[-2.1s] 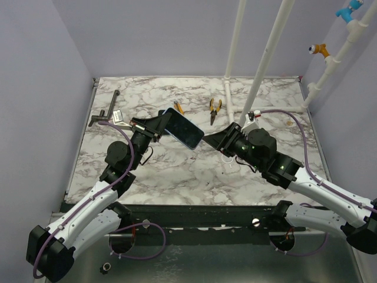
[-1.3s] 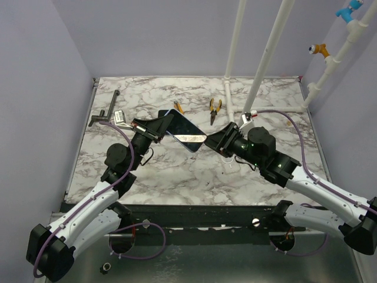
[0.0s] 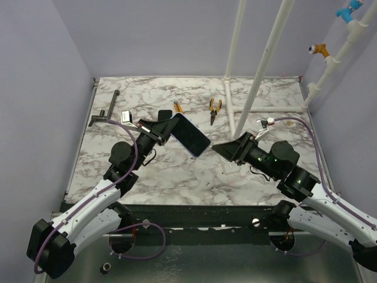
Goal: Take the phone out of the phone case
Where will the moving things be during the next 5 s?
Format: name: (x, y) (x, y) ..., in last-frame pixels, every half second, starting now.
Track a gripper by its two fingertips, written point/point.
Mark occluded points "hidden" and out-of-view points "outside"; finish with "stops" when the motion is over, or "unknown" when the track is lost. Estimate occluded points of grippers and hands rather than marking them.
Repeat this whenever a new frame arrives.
purple phone with black screen: (190, 135) (190, 135) (187, 132) (188, 132) (189, 134) (191, 135) (191, 135) (196, 144) (204, 151) (210, 156) hidden
light blue phone case: (190, 135) (190, 135) (187, 132) (188, 132) (189, 134) (191, 135) (191, 135) (196, 144) (205, 151) (211, 155) hidden
robot's left gripper: (178, 118)/(177, 118) (178, 119)/(178, 118) (177, 117)/(177, 116) (176, 116)/(176, 115) (178, 117)/(177, 116) (180, 119)/(180, 118) (182, 119)/(182, 118) (169, 126)/(174, 119) (177, 131)/(195, 134) (200, 150)/(214, 160) (199, 149)/(211, 157)
robot's right gripper: (213, 146)/(218, 148) (211, 146)/(215, 148) (206, 144)/(209, 147) (205, 145)/(209, 147) (208, 144)/(212, 148) (208, 143)/(211, 147) (201, 144)/(201, 144) (210, 148)/(210, 148) (214, 153)/(214, 153) stops

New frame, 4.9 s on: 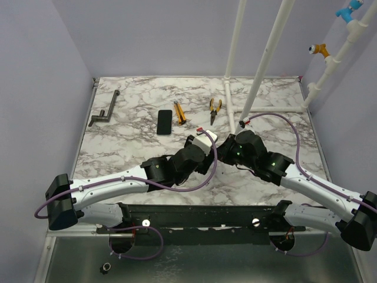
purple phone with black screen: hidden hidden hidden (207, 135) (183, 123) (175, 126) (172, 128) (174, 129) (175, 130) (170, 129) (168, 129)
light blue phone case: hidden hidden hidden (222, 147) (226, 152) (215, 159) (209, 164) (210, 167) stops
robot's left gripper: (198, 149)/(210, 157) (202, 150)/(210, 156) (206, 151)/(206, 151) (199, 142)/(199, 142) (180, 133)/(180, 133) (166, 133)/(166, 133) (166, 138)/(166, 138) (169, 139)/(169, 139) (170, 139)/(170, 139) (166, 139)/(166, 139) (163, 139)/(163, 139)
robot's right gripper: (212, 153)/(213, 153) (212, 153)/(213, 153) (213, 152)/(214, 152) (227, 152)/(228, 152) (236, 157)/(237, 157) (223, 167)/(224, 168) (217, 170)/(217, 170) (215, 166)/(221, 175) (213, 162)/(224, 171) (199, 172)/(213, 171) (198, 170)/(214, 166)

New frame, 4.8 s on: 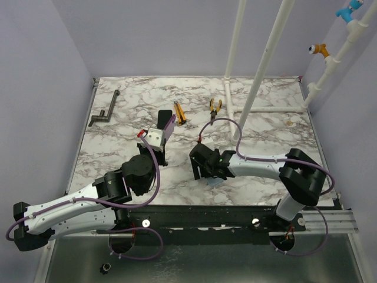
purple phone with black screen: (168, 129) (168, 129) (168, 129) (170, 128) (177, 125) (181, 128) (182, 129) (187, 131) (197, 133) (210, 137) (213, 142)
robot's left gripper: (164, 138)/(164, 138) (162, 138)/(162, 138) (163, 139)/(163, 139) (163, 139)/(163, 139) (167, 134)/(168, 134) (177, 141)/(177, 141) (177, 139)/(177, 139) (181, 139)/(182, 139) (175, 132)/(187, 146) (175, 135)/(194, 153) (202, 140)/(207, 150)
robot's right gripper: (197, 173)/(212, 169) (199, 165)/(212, 162) (203, 160)/(215, 158) (201, 160)/(218, 156) (204, 135)/(216, 143) (197, 128)/(205, 139) (190, 127)/(196, 137) (184, 128)/(186, 131) (193, 136)/(193, 136) (212, 141)/(212, 141) (214, 146)/(214, 146)

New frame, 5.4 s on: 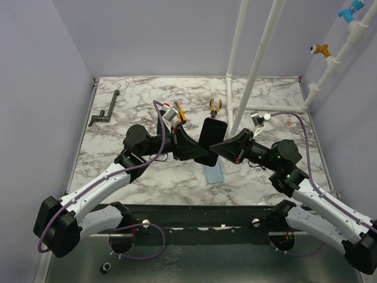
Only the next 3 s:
purple phone with black screen: (211, 142) (199, 139) (155, 113) (145, 121) (147, 120) stops
robot's left gripper: (208, 150)/(208, 152) (198, 146)/(198, 147) (153, 123)/(154, 123) (146, 127)/(146, 127) (149, 124)/(149, 124) (146, 126)/(152, 124) (125, 124)/(137, 118)
robot's right gripper: (211, 145)/(211, 145) (211, 145)/(217, 140) (226, 152)/(238, 151) (223, 161)/(234, 158) (224, 162)/(236, 158) (224, 164)/(236, 160) (227, 163)/(239, 159)

